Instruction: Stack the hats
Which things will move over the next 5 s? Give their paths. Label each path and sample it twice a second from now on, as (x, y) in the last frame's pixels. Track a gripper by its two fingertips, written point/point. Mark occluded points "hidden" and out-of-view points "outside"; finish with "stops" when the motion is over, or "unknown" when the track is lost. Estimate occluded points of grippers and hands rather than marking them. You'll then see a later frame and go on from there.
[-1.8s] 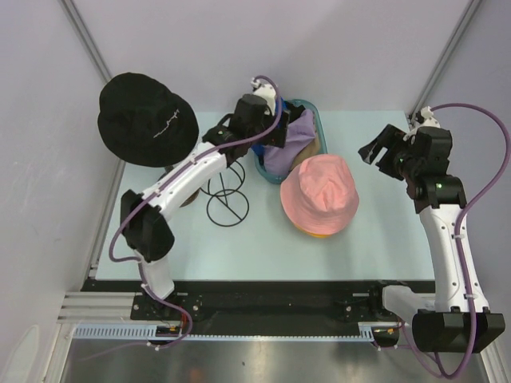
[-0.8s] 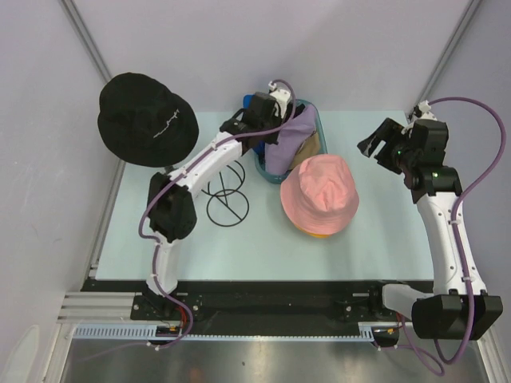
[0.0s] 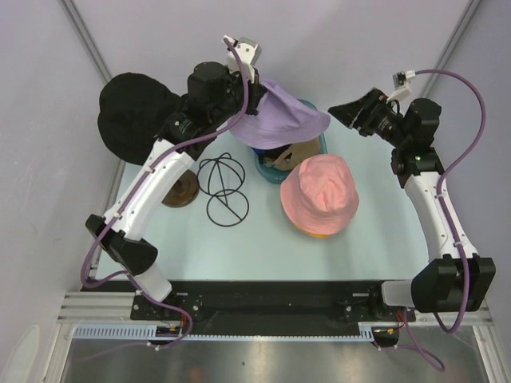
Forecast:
purple bucket hat: (279, 117) (271, 128) (269, 128) (274, 140) (279, 152) (285, 159) (292, 157) (314, 165) (322, 183) (331, 195) (331, 193)
robot's left gripper: (265, 88)/(265, 88) (257, 98)/(257, 98) (258, 98)/(258, 98) (254, 107)/(254, 107) (223, 125)/(251, 136) (216, 134)/(244, 144) (201, 149)/(229, 157) (209, 149)/(236, 156) (227, 151)/(252, 158) (263, 154)/(285, 161) (286, 164)/(303, 165)
robot's right gripper: (330, 109)/(340, 114) (318, 120)/(327, 127) (308, 122)/(313, 130) (304, 128)/(304, 128) (296, 132)/(296, 132) (307, 135)/(307, 135) (314, 133)/(314, 133) (347, 159)/(347, 159) (349, 194)/(349, 194) (360, 205)/(360, 205) (360, 201)/(360, 202)

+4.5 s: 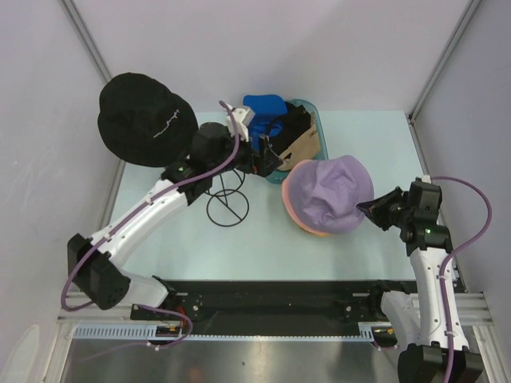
purple bucket hat: (331, 195) (331, 193) (331, 192) (331, 192) (333, 189) (335, 182) (329, 185) (325, 192) (324, 198) (326, 200) (327, 203)
pink bucket hat: (320, 194) (320, 194) (320, 194) (320, 194) (320, 195) (320, 195) (320, 195) (320, 198) (320, 201) (323, 203) (326, 205)
robot's left gripper: (258, 153)/(281, 160) (283, 163)/(302, 165) (298, 162)/(308, 162) (295, 174)/(306, 174) (302, 179)/(302, 179) (299, 165)/(299, 165) (295, 162)/(295, 162) (286, 179)/(286, 179) (292, 182)/(292, 182) (302, 184)/(302, 184) (301, 183)/(301, 183)
robot's right gripper: (360, 206)/(360, 206) (359, 202)/(360, 203) (360, 198)/(361, 199) (360, 197)/(361, 199) (362, 197)/(363, 198) (366, 188)/(366, 189) (362, 188)/(362, 188) (356, 199)/(356, 199) (359, 204)/(359, 204) (364, 207)/(376, 222) (353, 210)/(367, 225)

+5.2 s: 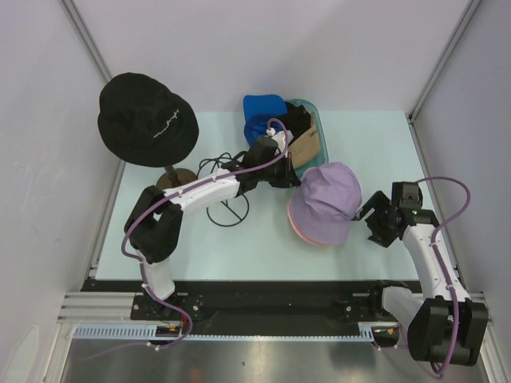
black baseball cap: (287, 129) (287, 129) (287, 129) (287, 129) (287, 129) (287, 129) (288, 127) (290, 104) (286, 114) (278, 120) (266, 151)
blue baseball cap: (266, 122) (266, 122) (266, 122) (266, 122) (266, 122) (266, 122) (264, 122) (255, 115) (252, 124) (258, 123) (260, 123)
robot's left gripper: (299, 182)/(299, 182) (276, 158)/(297, 159) (250, 134)/(275, 136) (261, 143)/(282, 146) (261, 132)/(281, 133) (266, 129)/(283, 129) (284, 125)/(284, 125) (291, 76)/(291, 76) (295, 65)/(295, 65) (278, 34)/(278, 34) (274, 103)/(274, 103)
robot's right gripper: (353, 218)/(369, 236) (378, 186)/(395, 205) (347, 150)/(367, 162) (352, 146)/(372, 158) (353, 145)/(372, 158) (350, 144)/(368, 157) (350, 143)/(368, 157) (356, 136)/(374, 149) (357, 134)/(374, 147) (336, 138)/(353, 146) (317, 147)/(334, 154)

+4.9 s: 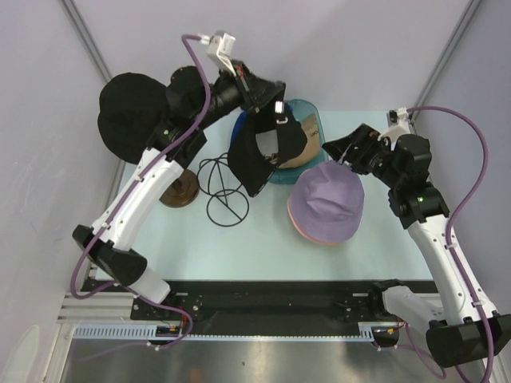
black baseball cap: (264, 147) (271, 159) (276, 151) (241, 169) (223, 175) (219, 179) (224, 178) (226, 174) (228, 170) (227, 173) (223, 179)
robot's left gripper: (281, 84)/(281, 84) (275, 111)/(275, 111) (267, 115)/(267, 115) (217, 142)/(217, 142) (196, 164)/(196, 164) (192, 186)/(192, 186) (193, 205)/(193, 205) (198, 209)/(198, 209) (199, 207)/(199, 207) (197, 208)/(197, 208) (182, 213)/(200, 203)
robot's right gripper: (324, 145)/(341, 152) (301, 150)/(318, 155) (301, 149)/(318, 155) (298, 148)/(316, 154) (296, 146)/(313, 152) (294, 147)/(311, 152) (291, 148)/(308, 154) (290, 143)/(309, 147) (300, 132)/(324, 137) (302, 133)/(324, 138) (308, 137)/(318, 139)

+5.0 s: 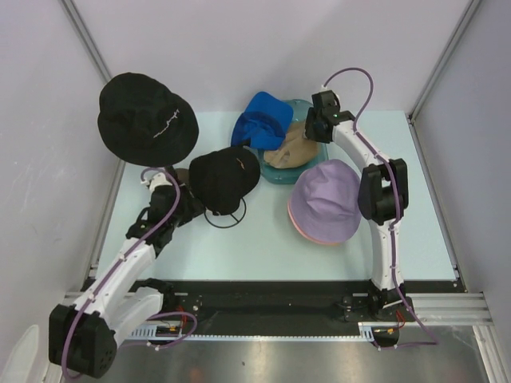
black baseball cap: (224, 179) (217, 183) stops
tan baseball cap: (291, 145) (291, 141) (305, 135) (303, 113) (297, 107) (295, 118) (295, 122) (293, 126) (274, 157) (280, 165) (244, 181)
robot's left gripper: (182, 213)/(200, 203) (171, 212)/(191, 200) (174, 200)/(195, 189) (180, 163)/(203, 160) (229, 132)/(250, 138) (251, 113)/(271, 122) (254, 116)/(276, 127) (265, 121)/(269, 123) (282, 125)/(282, 125) (281, 128)/(281, 128) (230, 151)/(230, 151)
robot's right gripper: (308, 137)/(318, 139) (313, 138)/(313, 138) (317, 113)/(317, 113) (321, 92)/(321, 92) (321, 85)/(321, 85) (318, 95)/(318, 95) (316, 98)/(316, 98) (315, 101)/(315, 101) (322, 107)/(339, 110) stops

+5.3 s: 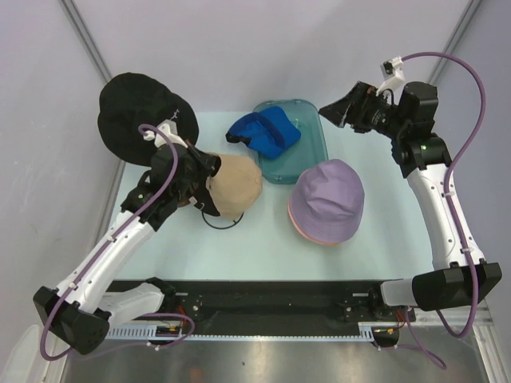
tan baseball cap: (233, 184) (227, 184) (225, 182) (225, 180) (224, 180) (222, 182) (217, 183) (215, 185) (212, 186) stops
black wire hat stand: (219, 192) (219, 192) (218, 192) (218, 192) (218, 192) (216, 193) (214, 194) (212, 195) stops
robot's left gripper: (213, 156)/(213, 156) (198, 170)/(198, 170) (199, 171)/(199, 171) (202, 157)/(202, 157) (198, 157)/(198, 157) (195, 161)/(195, 161) (191, 170)/(191, 170) (189, 174)/(189, 174) (188, 181)/(188, 181) stops
robot's right gripper: (321, 110)/(338, 114) (319, 111)/(337, 114) (315, 113)/(333, 115) (261, 164)/(276, 160) (246, 175)/(258, 173) (242, 177)/(251, 175) (245, 173)/(245, 173) (246, 172)/(246, 172) (233, 173)/(241, 170) (228, 181)/(236, 179) (230, 179)/(230, 179)

